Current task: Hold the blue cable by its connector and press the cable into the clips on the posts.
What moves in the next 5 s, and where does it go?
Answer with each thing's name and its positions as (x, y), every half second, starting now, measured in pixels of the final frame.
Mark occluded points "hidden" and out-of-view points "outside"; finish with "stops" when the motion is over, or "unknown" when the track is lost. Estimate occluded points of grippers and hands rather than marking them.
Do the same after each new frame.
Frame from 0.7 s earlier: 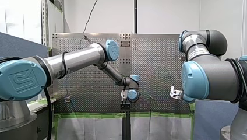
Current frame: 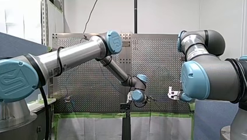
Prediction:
robot's left gripper: (146, 100) (151, 103) (153, 98) (152, 101) (152, 101) (152, 101) (152, 94) (145, 87) (141, 82) (138, 78) (134, 74)
robot's right gripper: (176, 95) (175, 96) (174, 95) (173, 96) (173, 96) (172, 96) (172, 96) stops

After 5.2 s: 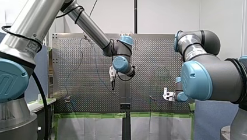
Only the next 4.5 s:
robot's left gripper: (132, 72) (131, 67) (125, 61) (120, 76) (114, 89) stops
robot's right gripper: (171, 97) (171, 98) (171, 94) (170, 86) stops

